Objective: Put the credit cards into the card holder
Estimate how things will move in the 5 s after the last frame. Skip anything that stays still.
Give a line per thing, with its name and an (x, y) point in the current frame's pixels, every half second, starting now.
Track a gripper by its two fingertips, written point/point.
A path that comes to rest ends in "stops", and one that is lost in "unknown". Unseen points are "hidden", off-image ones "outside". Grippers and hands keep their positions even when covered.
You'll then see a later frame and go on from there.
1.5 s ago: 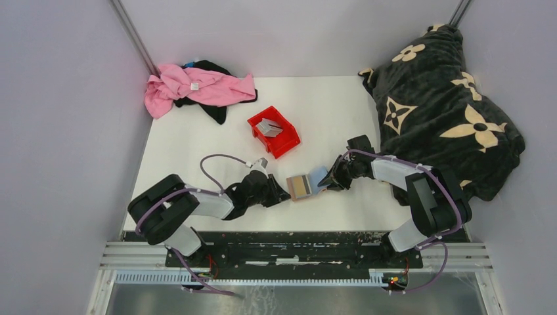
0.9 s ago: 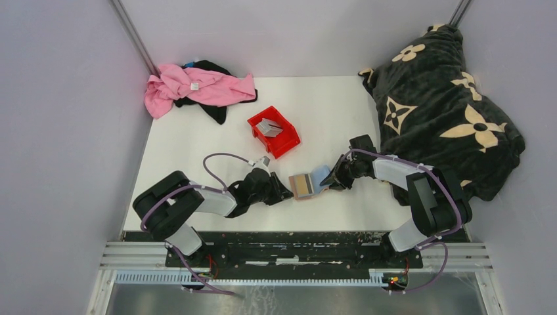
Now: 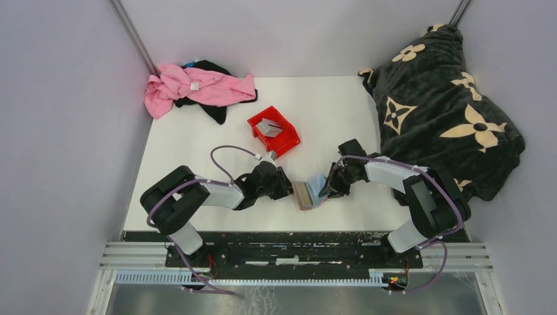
brown card holder: (310, 191) (315, 191) (320, 191) (325, 191) stops
robot's left gripper: (294, 191)/(297, 189) (298, 190)/(301, 189) (306, 186)/(309, 186) (315, 186)/(317, 186) (319, 186)/(320, 186) (322, 189)/(323, 189) stops
robot's right gripper: (320, 195)/(323, 197) (319, 197)/(330, 201) (325, 197)/(337, 200) (325, 197)/(341, 200) (333, 195)/(349, 198) (338, 193)/(353, 196) (343, 188)/(352, 190) (345, 186)/(348, 186) stops

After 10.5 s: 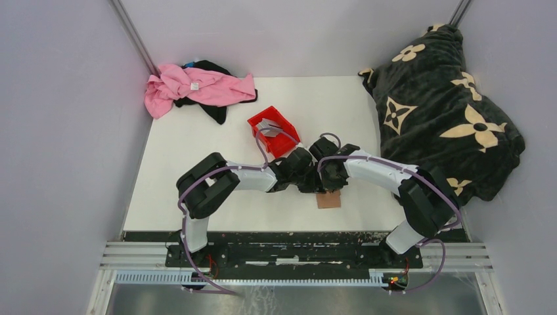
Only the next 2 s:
brown card holder: (328, 194) (328, 194) (323, 193) (316, 191) (313, 190)
robot's left gripper: (325, 192)/(325, 192) (325, 193)/(325, 193) (323, 193)/(323, 193) (305, 182)/(311, 182) (255, 158)/(265, 156)
robot's right gripper: (330, 191)/(330, 190) (330, 191)/(330, 191) (325, 191)/(335, 190) (311, 167)/(326, 165) (318, 154)/(342, 150)

